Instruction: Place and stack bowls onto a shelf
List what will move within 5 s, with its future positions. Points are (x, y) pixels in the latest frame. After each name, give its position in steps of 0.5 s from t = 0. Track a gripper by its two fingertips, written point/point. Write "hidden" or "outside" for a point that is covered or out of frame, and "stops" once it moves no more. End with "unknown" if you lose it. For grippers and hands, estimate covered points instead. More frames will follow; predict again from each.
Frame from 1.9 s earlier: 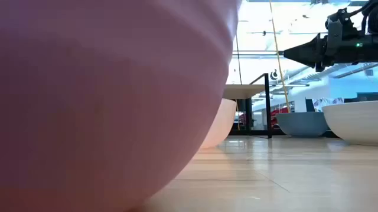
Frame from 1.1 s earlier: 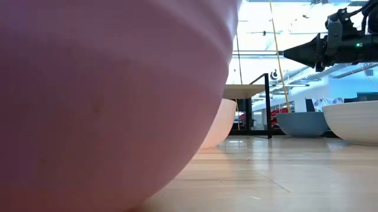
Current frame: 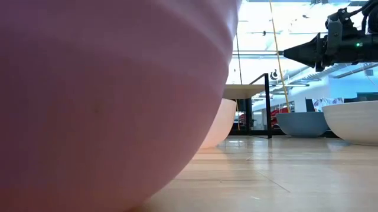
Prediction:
robot's right gripper: (284, 54)/(284, 57) (286, 48)/(287, 49) (292, 36)/(292, 37) (299, 35)/(301, 36) (303, 47)/(306, 48) (295, 61)/(297, 62) (306, 63)/(306, 64) (340, 56)/(336, 60) (350, 89)/(346, 92) (351, 104)/(346, 106) (342, 106)/(337, 107)

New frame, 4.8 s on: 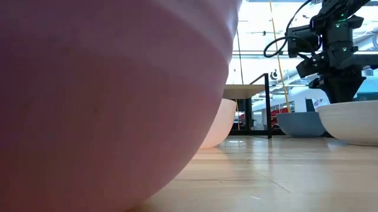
white ribbed bowl: (366, 122) (364, 122) (335, 100) (300, 72) (264, 44) (242, 58) (232, 72) stops
robot's right gripper: (342, 105)/(338, 106) (349, 114)/(344, 115) (341, 115)/(341, 115) (306, 69)/(306, 69) (262, 37)/(262, 37) (232, 54)/(232, 54) (231, 69)/(231, 69) (230, 69)/(230, 69) (230, 69)/(229, 68) (251, 33)/(250, 31) (287, 22)/(286, 23)

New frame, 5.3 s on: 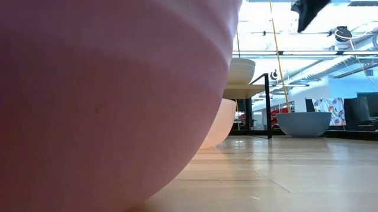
blue bowl: (304, 124) (304, 124) (304, 124) (304, 124) (304, 124) (299, 124) (298, 116) (304, 79) (283, 35) (247, 38) (234, 48)
robot's right gripper: (303, 32)/(300, 34) (339, 59)/(334, 62) (311, 91)/(309, 91) (301, 100)/(300, 101) (296, 108)/(296, 108) (294, 116)/(294, 117) (298, 112)/(298, 112) (298, 68)/(298, 68) (275, 28)/(275, 28) (250, 32)/(250, 32) (242, 39)/(242, 39)

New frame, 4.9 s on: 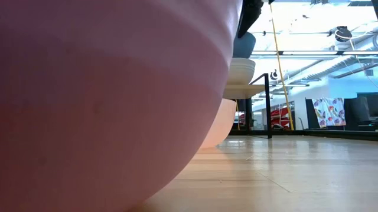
blue bowl: (234, 45) (233, 57) (233, 61) stops
robot's left gripper: (91, 73)/(94, 70) (90, 73)/(94, 70) (90, 73)/(94, 70) (90, 73)/(94, 70) (93, 64)/(96, 59) (94, 55)/(96, 50) (86, 28)/(86, 27) (89, 9)/(89, 3) (96, 19)/(95, 14) (96, 26)/(95, 23) (109, 9)/(109, 4)
robot's right gripper: (242, 37)/(242, 37) (245, 51)/(245, 51) (243, 55)/(241, 57) (254, 33)/(250, 35) outside outside outside outside outside outside outside

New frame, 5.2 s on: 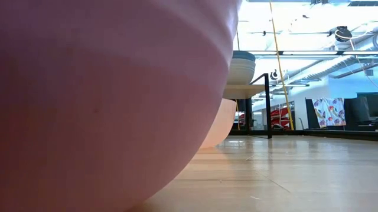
robot's left gripper: (106, 10)/(104, 5) (121, 27)/(116, 25) (138, 38)/(131, 36) (144, 54)/(135, 54) (149, 57)/(140, 58) (148, 57)/(139, 57) (155, 83)/(146, 84) (160, 93)/(153, 94) (179, 52)/(179, 51) (180, 0)/(180, 0) (172, 26)/(172, 26)

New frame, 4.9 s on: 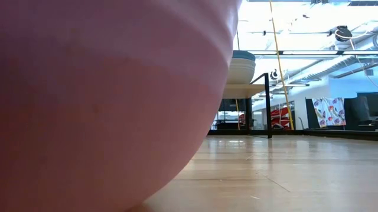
robot's left gripper: (174, 21)/(174, 21) (168, 41)/(168, 41) (172, 61)/(172, 61) (172, 62)/(172, 61) (170, 53)/(170, 52) (129, 29)/(129, 26) (111, 4)/outside outside outside outside outside

